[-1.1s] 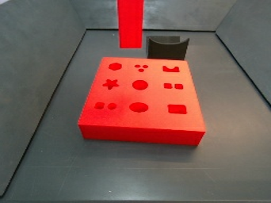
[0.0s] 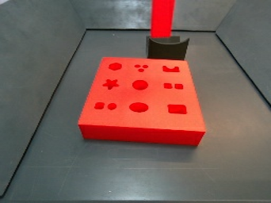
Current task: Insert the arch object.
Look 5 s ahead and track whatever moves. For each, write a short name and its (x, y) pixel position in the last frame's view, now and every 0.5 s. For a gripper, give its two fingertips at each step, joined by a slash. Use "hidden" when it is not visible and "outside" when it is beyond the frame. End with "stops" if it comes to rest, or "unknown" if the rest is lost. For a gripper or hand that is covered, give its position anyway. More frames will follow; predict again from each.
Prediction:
red arch peg: (162, 9) (175, 14) (188, 19) (195, 21) (198, 21) (201, 21) (195, 28) (189, 31) (185, 33) (186, 32) (186, 31)
gripper: outside outside outside outside (214, 1)/(194, 2) outside (209, 3)/(190, 4) (203, 14)/(185, 15) (196, 15)/(178, 16) (196, 15)/(178, 16) (198, 13)/(180, 13)

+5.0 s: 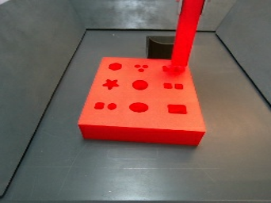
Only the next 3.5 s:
red arch peg: (186, 31) (182, 34) (178, 37) (177, 37) (177, 37) (176, 39) (175, 41) (175, 43)
gripper: (198, 13)/(180, 13) (197, 17)/(179, 17) (189, 19)/(171, 19) (189, 20)/(171, 19) (189, 19)/(171, 19) (192, 19)/(174, 19) (188, 22)/(170, 21) (184, 38)/(167, 38)

